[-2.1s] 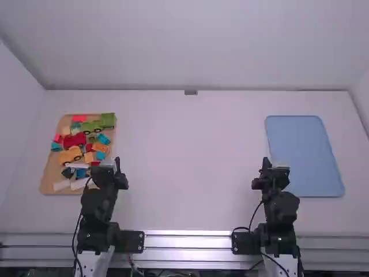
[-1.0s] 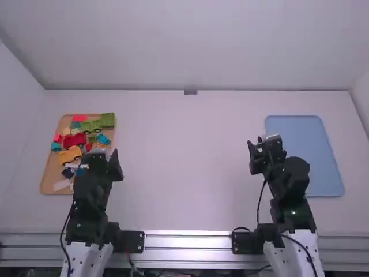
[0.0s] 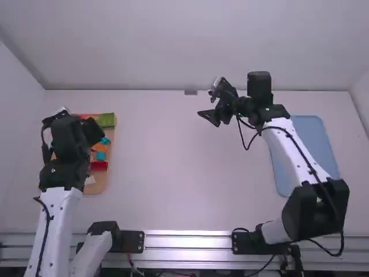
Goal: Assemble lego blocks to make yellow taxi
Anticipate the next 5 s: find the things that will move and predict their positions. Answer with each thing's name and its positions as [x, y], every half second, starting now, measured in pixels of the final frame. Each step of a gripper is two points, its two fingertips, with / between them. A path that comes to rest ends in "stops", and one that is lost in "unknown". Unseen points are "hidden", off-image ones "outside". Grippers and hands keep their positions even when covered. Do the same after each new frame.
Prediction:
yellow toy car base: hidden [70, 155] [70, 155] [70, 155] [70, 155] [70, 155] [71, 155] [68, 146] [89, 120] [144, 119] [167, 132]
robot's left gripper: [69, 136]/[91, 122] [34, 140]/[58, 119] [36, 143]/[58, 126] [46, 153]/[70, 146] [53, 149]/[66, 159] [55, 151]/[64, 165] [62, 154]/[68, 167] [61, 154]/[65, 163] [75, 123]/[82, 131] [137, 119]/[141, 129] [178, 150]/[179, 160]
robot's right gripper: [198, 113]/[208, 94] [186, 113]/[192, 90] [186, 113]/[191, 90] [186, 112]/[192, 90] [186, 111]/[193, 88] [178, 111]/[185, 89] [175, 111]/[182, 88] [176, 112]/[182, 89] [176, 112]/[183, 89] [192, 107]/[199, 86] [209, 112]/[217, 92]

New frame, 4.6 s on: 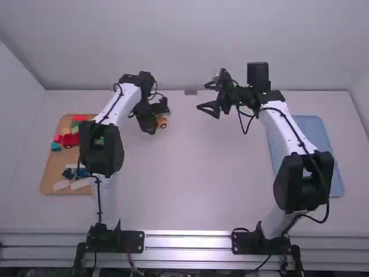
yellow toy car base: [157, 120] [169, 135] [182, 150] [192, 161] [191, 160] stops
robot's left gripper: [148, 123]/[152, 133] [181, 152]/[182, 163] [186, 159]/[187, 171] [185, 158]/[186, 173] [178, 140]/[182, 161] [111, 97]/[132, 109] [77, 100]/[104, 101] [53, 116]/[79, 108] [64, 144]/[82, 134] [75, 157]/[92, 149] [81, 162]/[92, 157]
robot's right gripper: [198, 107]/[205, 86] [210, 117]/[217, 95] [209, 122]/[214, 97] [209, 122]/[214, 96] [208, 122]/[212, 96] [198, 126]/[200, 98] [199, 126]/[200, 98] [204, 123]/[207, 96] stops

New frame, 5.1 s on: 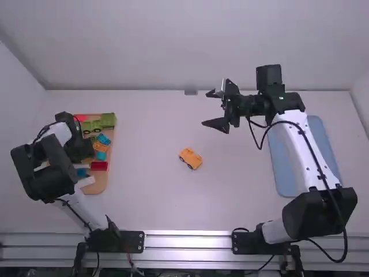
small yellow lego block: [89, 158] hidden hidden [111, 116] [147, 115] [170, 116] [173, 117] [174, 115] [184, 106] [211, 129] [218, 152]
robot's left gripper: [81, 162]/[92, 157] [86, 163]/[94, 160] [85, 159]/[91, 156] [108, 119]/[115, 120] [162, 115]/[166, 122] [172, 116]/[174, 122] [176, 118]/[178, 125] [176, 117]/[178, 124] [175, 116]/[180, 134] [167, 116]/[178, 130] [166, 115]/[178, 129]
robot's right gripper: [203, 123]/[206, 96] [203, 123]/[206, 96] [201, 119]/[205, 92] [179, 110]/[184, 87] [180, 122]/[178, 102] [178, 125]/[173, 109] [173, 125]/[170, 112] [173, 121]/[172, 114] [179, 104]/[180, 98] [210, 133]/[216, 129] [213, 153]/[219, 149]

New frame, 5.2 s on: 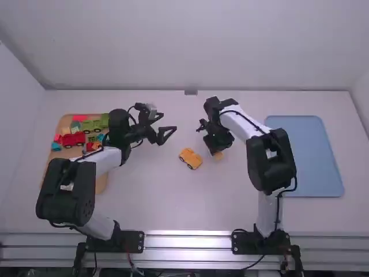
robot's left gripper: [164, 115]/[176, 127] [162, 114]/[175, 127] [162, 114]/[175, 128] [162, 114]/[175, 128] [162, 115]/[175, 128] [161, 114]/[174, 127] [161, 115]/[175, 127] [168, 115]/[174, 136] [182, 124]/[182, 148] [185, 136]/[178, 157] [194, 143]/[185, 162]
robot's right gripper: [213, 153]/[218, 150] [219, 153]/[225, 154] [223, 153]/[227, 158] [222, 157]/[223, 163] [221, 153]/[222, 173] [227, 119]/[236, 141] [227, 95]/[249, 100] [218, 126]/[227, 107] [217, 148]/[216, 122] [214, 156]/[211, 130] [217, 159]/[216, 133]

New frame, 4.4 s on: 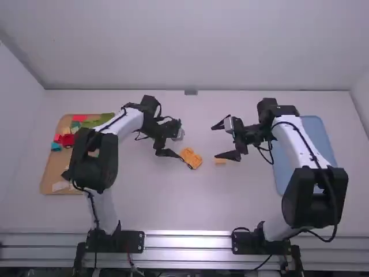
robot's left gripper: [184, 136]/[179, 157] [192, 141]/[184, 161] [195, 143]/[187, 163] [191, 154]/[187, 166] [192, 151]/[191, 162] [183, 156]/[184, 171] [184, 149]/[187, 170] [186, 152]/[190, 172] [187, 157]/[189, 172] [187, 159]/[189, 171] [187, 157]/[188, 169]
robot's right gripper: [215, 156]/[212, 129] [216, 157]/[214, 131] [221, 157]/[223, 133] [221, 157]/[223, 132] [221, 157]/[223, 132] [221, 157]/[223, 132] [220, 159]/[221, 135] [217, 168]/[222, 147] [220, 168]/[223, 148] [220, 167]/[223, 146] [216, 168]/[217, 150]

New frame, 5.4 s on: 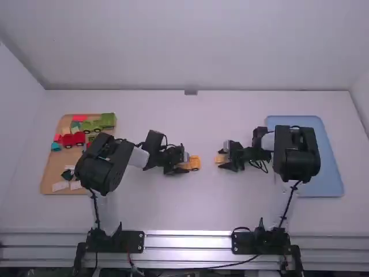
small yellow lego block: [220, 159] [220, 160] [216, 160] [201, 158] [197, 159] stops
robot's right gripper: [218, 166]/[218, 153] [220, 163]/[220, 155] [217, 162]/[217, 157] [203, 159]/[202, 153] [195, 161]/[194, 155] [197, 159]/[196, 154] [195, 162]/[194, 156] [197, 163]/[197, 157] [198, 167]/[197, 154] [197, 158]/[197, 158] [195, 160]/[195, 160]

